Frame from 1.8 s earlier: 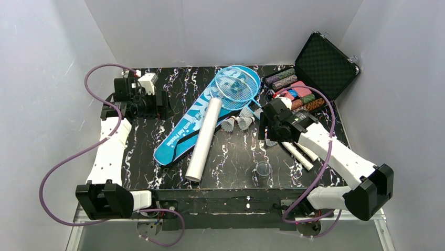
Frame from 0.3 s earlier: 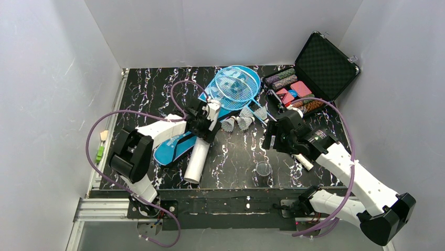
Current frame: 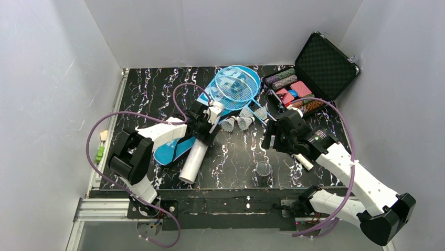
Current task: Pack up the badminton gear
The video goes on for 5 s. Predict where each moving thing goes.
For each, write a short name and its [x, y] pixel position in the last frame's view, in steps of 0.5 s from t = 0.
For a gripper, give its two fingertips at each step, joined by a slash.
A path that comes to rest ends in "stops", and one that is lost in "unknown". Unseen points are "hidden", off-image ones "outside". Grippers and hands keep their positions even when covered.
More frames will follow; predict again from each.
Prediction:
white shuttlecock tube: [202, 143] [192, 136] [171, 137] [163, 143] [164, 147] [170, 150] [172, 154] [176, 156] [178, 157] [179, 159] [179, 161]
white shuttlecock: [228, 124] [228, 124] [228, 124] [228, 124] [228, 124] [229, 123] [229, 121] [232, 132] [230, 150] [224, 160] [215, 159]
left gripper: [211, 141]/[200, 135] [201, 138]/[189, 128] [182, 137]/[172, 126] [173, 144]/[165, 133] [172, 150]/[165, 138] [174, 155]/[168, 143] [175, 160]/[170, 146] [176, 163]/[173, 149] [175, 165]/[173, 150] [173, 167]/[172, 152] [172, 168]/[172, 152]
right gripper: [264, 148]/[276, 150] [265, 148]/[277, 150] [246, 130]/[256, 129] [229, 129]/[240, 127] [226, 128]/[234, 126] [227, 127]/[233, 125] [231, 126]/[236, 125] [238, 136]/[241, 138] [238, 151]/[239, 154] [232, 159]/[233, 162] [221, 160]/[223, 163]

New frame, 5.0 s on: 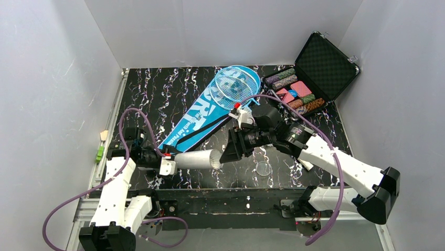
white shuttlecock: hidden hidden hidden hidden [244, 123] [244, 123] [244, 123] [243, 122] [245, 124] [238, 143] [227, 159]
right gripper: [220, 160]/[222, 163] [217, 158]/[219, 162] [214, 155]/[218, 160] [229, 139]/[235, 145] [248, 119]/[255, 124] [244, 122]/[251, 125] [241, 126]/[248, 126] [242, 126]/[248, 127] [248, 127]/[251, 129] [243, 144]/[245, 148] [232, 159]/[233, 162]

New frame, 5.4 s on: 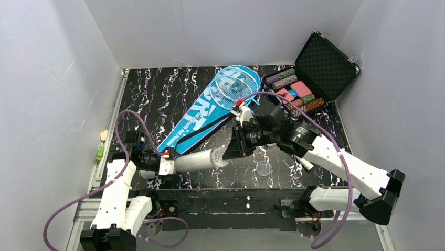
white shuttlecock: hidden hidden hidden hidden hidden [245, 114] [245, 114] [245, 114] [244, 120] [243, 128] [242, 135]
right gripper: [222, 157]/[224, 159] [225, 155]/[227, 159] [219, 158]/[222, 162] [220, 151]/[224, 155] [232, 128]/[240, 132] [242, 107]/[253, 111] [237, 101]/[249, 104] [238, 109]/[250, 112] [243, 117]/[250, 118] [243, 123]/[250, 125] [238, 129]/[248, 135]

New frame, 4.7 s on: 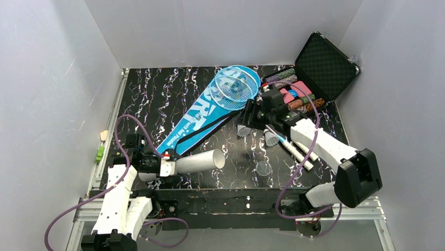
white shuttlecock: [243, 131] [241, 137] [243, 131] [242, 128] [239, 142] [236, 156] [232, 166] [227, 165] [221, 163] [219, 161] hidden
right gripper: [243, 125]/[250, 128] [235, 132]/[247, 140] [238, 126]/[247, 135] [242, 126]/[246, 132] [238, 141]/[241, 145] [234, 155]/[237, 158] [231, 165]/[233, 168] [231, 162]/[233, 165] [230, 160]/[232, 162] [224, 162]/[226, 165] [218, 161]/[221, 166]

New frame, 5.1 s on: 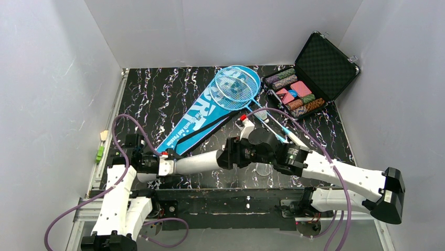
white shuttlecock: [261, 113] [261, 113] [261, 113] [261, 113] [261, 113] [261, 113] [261, 112] [248, 125] [233, 140] [222, 151] [220, 154]
right gripper: [217, 161]/[220, 166] [216, 159]/[219, 164] [247, 122]/[255, 126] [257, 103]/[266, 107] [257, 102]/[266, 106] [258, 106]/[267, 110] [261, 108]/[266, 112] [249, 122]/[253, 125] [234, 138]/[236, 141] [222, 150]/[224, 153] [220, 154]/[222, 158]

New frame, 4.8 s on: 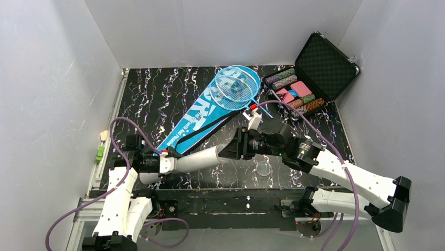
white shuttlecock: hidden hidden hidden hidden [271, 138] [271, 138] [271, 139] [258, 138] [241, 138] [233, 145] [225, 153]
right gripper: [218, 153]/[220, 157] [224, 157]/[226, 159] [217, 157]/[220, 161] [214, 151]/[218, 155] [253, 142]/[260, 148] [266, 138]/[275, 145] [269, 136]/[275, 143] [258, 136]/[261, 141] [242, 138]/[244, 141] [231, 145]/[233, 148] [220, 152]/[222, 155]

